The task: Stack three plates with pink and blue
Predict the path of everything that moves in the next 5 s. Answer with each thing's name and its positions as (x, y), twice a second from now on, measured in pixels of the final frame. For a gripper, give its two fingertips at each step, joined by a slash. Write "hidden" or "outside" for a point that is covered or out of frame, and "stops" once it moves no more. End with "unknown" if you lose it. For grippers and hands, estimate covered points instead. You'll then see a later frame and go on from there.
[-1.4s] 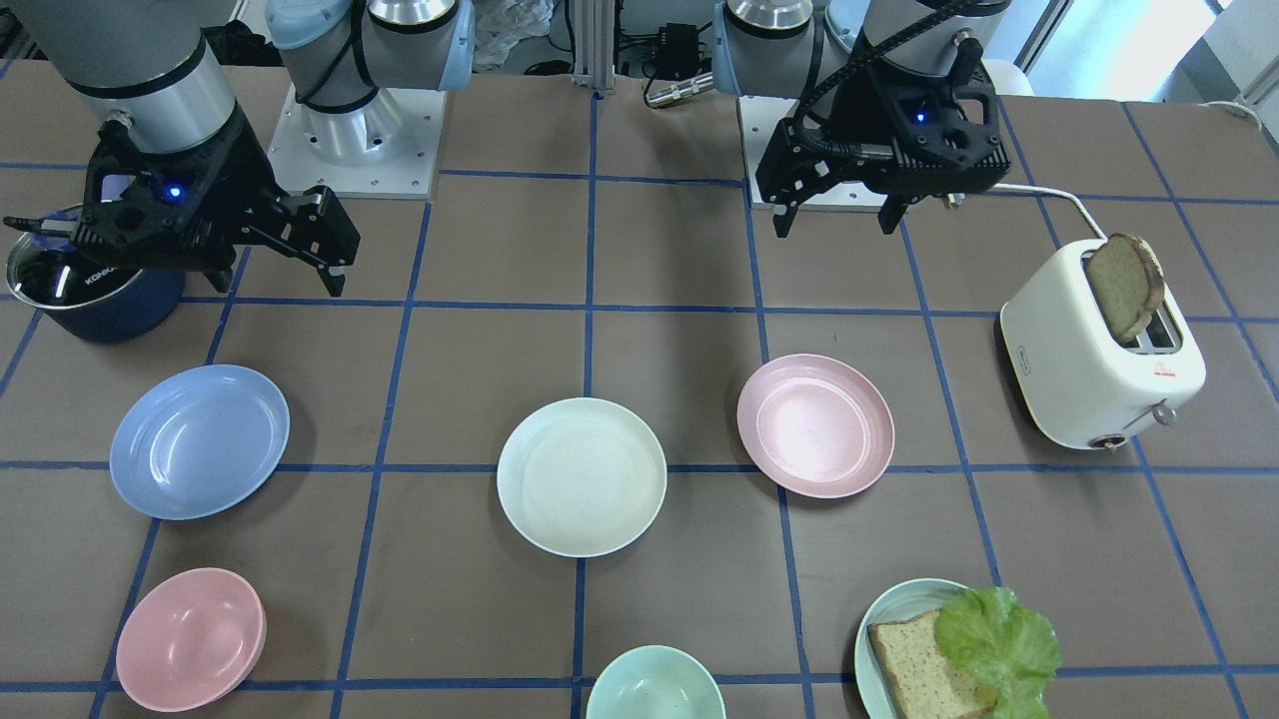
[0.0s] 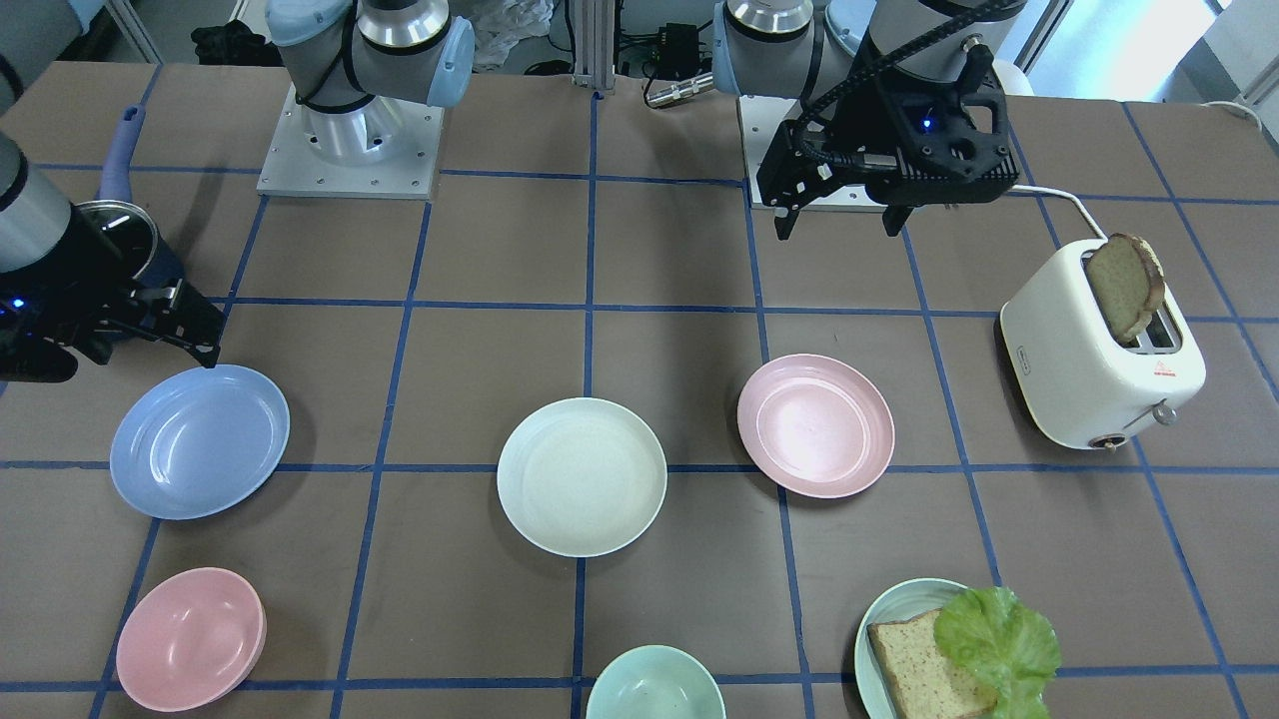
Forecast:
pink plate: (815, 425) (815, 425) (815, 425) (815, 425) (815, 425) (802, 426) (752, 427) (703, 431) (655, 443) (607, 454) (584, 466)
robot's left gripper: (883, 229)/(785, 233) (889, 231)/(791, 232) (844, 352)/(760, 352) (797, 416)/(729, 417) (763, 424)/(716, 424) (744, 430)/(741, 430) (696, 436)/(692, 436) (598, 435)/(594, 435) (542, 451)/(539, 451) (513, 457)/(510, 457) (521, 451)/(487, 455)
robot's right gripper: (185, 375)/(88, 374) (128, 434)/(40, 438) (110, 448)/(37, 447) (144, 442)/(80, 439) (153, 433)/(98, 430) (149, 432)/(113, 430) (146, 434)/(122, 433) (144, 435)/(125, 434) (132, 435)/(129, 435) (116, 431)/(113, 431) (101, 425)/(97, 425)

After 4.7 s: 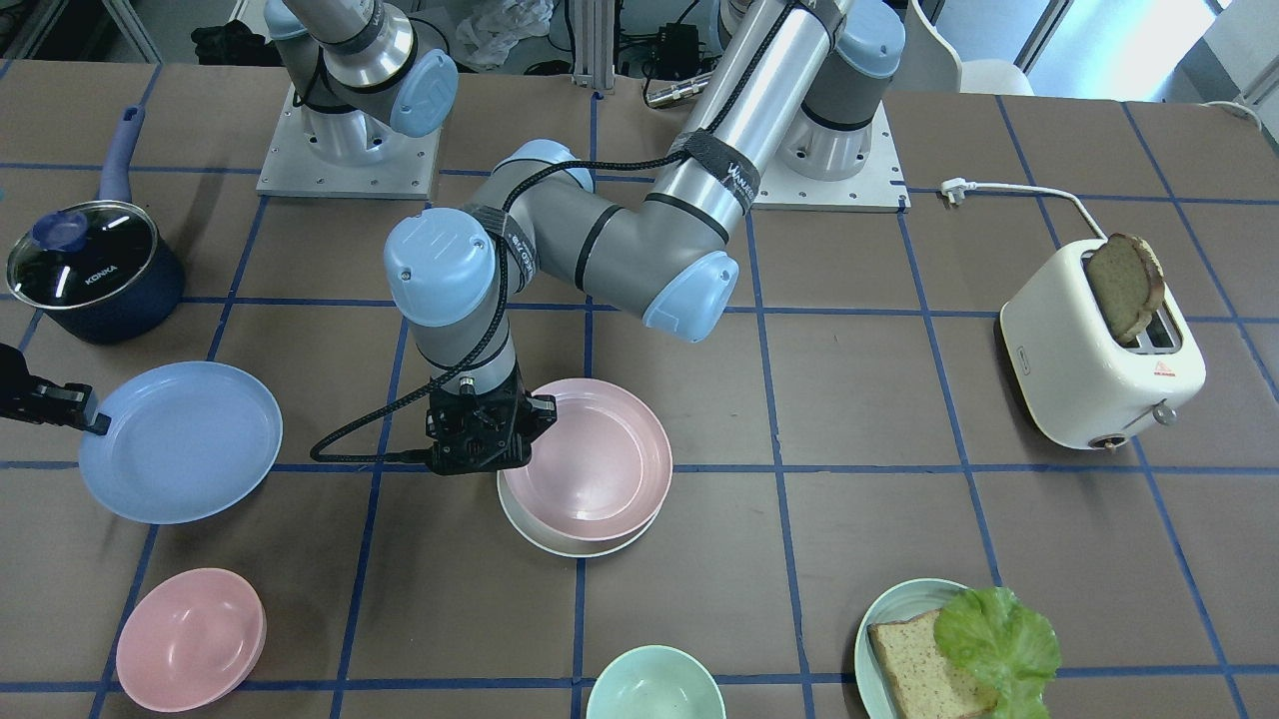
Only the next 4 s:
blue plate: (182, 441) (180, 438) (276, 450) (378, 460) (476, 466) (574, 471) stops
robot's left gripper: (510, 457)/(503, 458) (539, 436)/(478, 442) (639, 367)/(548, 362) (766, 291)/(666, 289) (839, 270)/(737, 275) (860, 272)/(759, 277) stops
robot's right gripper: (107, 427)/(103, 427) (102, 424)/(98, 424) (169, 430)/(165, 430) (351, 436)/(347, 435) (469, 447)/(465, 446) (501, 437)/(497, 436) (503, 441)/(482, 436) (441, 476)/(366, 462) (378, 380)/(278, 377)

